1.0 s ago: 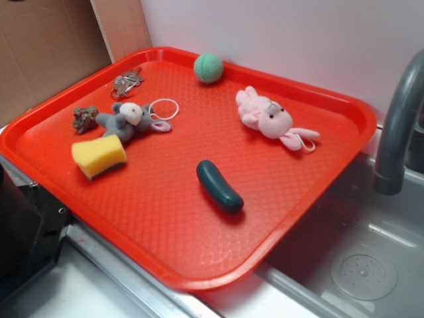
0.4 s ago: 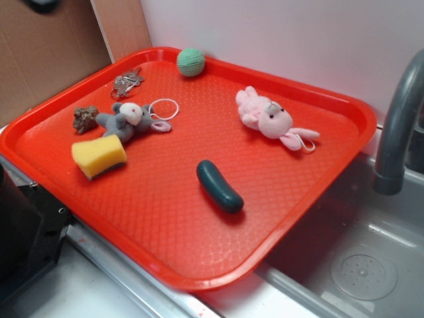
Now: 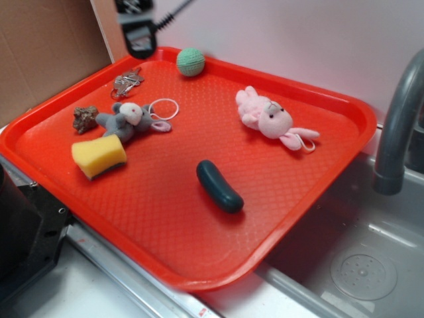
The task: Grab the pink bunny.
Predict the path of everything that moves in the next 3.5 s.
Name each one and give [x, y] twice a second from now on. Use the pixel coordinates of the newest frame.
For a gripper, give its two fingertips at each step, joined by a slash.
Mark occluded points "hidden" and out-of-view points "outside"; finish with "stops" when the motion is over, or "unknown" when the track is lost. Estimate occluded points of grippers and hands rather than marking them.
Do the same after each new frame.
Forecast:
pink plush bunny: [270, 119] [270, 119] [270, 119] [270, 119] [272, 116] [208, 59] [70, 13] [56, 17]
black robot gripper: [142, 56]/[151, 8] [153, 66]/[167, 20] [200, 98]/[221, 52] [237, 137]/[263, 97] [250, 146]/[266, 119] [195, 93]/[209, 68] [85, 44]/[97, 20] [106, 32]/[99, 11]

